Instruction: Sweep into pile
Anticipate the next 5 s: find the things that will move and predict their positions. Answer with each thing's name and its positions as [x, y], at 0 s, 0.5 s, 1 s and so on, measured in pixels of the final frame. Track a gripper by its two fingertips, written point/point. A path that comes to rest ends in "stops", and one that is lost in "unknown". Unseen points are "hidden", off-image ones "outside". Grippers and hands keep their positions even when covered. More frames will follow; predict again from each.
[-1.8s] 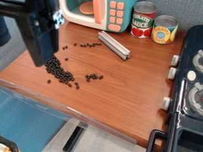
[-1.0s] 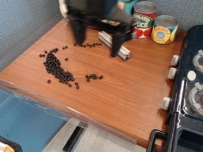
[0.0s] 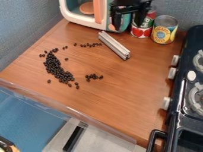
silver metal bar: [114, 45] [114, 45] [114, 45] [114, 45] [114, 45] [114, 46] [113, 46] [96, 46] [82, 47] [72, 45] [78, 40]
black robot gripper: [117, 30]/[139, 27] [105, 34]/[126, 31] [106, 40]/[125, 36] [106, 44]/[123, 41] [108, 46]/[120, 42] [109, 46]/[118, 43] [108, 46]/[117, 43] [91, 48]/[100, 44] [76, 48]/[85, 44] [66, 47]/[76, 42] [72, 42]/[81, 37]

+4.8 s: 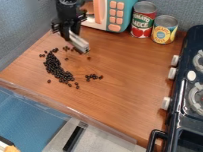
silver metal bar: [73, 39] [85, 41] [96, 42] [90, 43] [77, 45] [68, 50] [65, 53] [63, 52] [66, 43] [65, 47] [64, 50]
black robot gripper: [67, 41]/[76, 36] [79, 43]/[88, 38] [91, 44]/[100, 39] [85, 45]/[93, 40] [71, 47]/[80, 43] [62, 52]/[71, 47] [58, 55]/[68, 50] [56, 54]/[66, 50] [60, 46]/[69, 41] [60, 49]/[69, 44] [58, 52]/[67, 47]

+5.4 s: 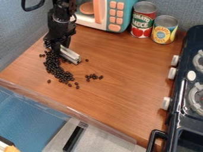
silver metal bar: [62, 52] [59, 56] [61, 52] [80, 40] [114, 43] [116, 55] [108, 59] [95, 61] [78, 62] [69, 61] [70, 59]
black robot gripper: [57, 54]/[66, 49] [54, 58]/[63, 53] [54, 54]/[64, 49] [75, 43]/[83, 38] [108, 47]/[118, 42] [109, 58]/[119, 55] [102, 61]/[112, 58] [88, 62]/[98, 59] [71, 64]/[81, 61] [62, 63]/[73, 59] [64, 63]/[74, 58]

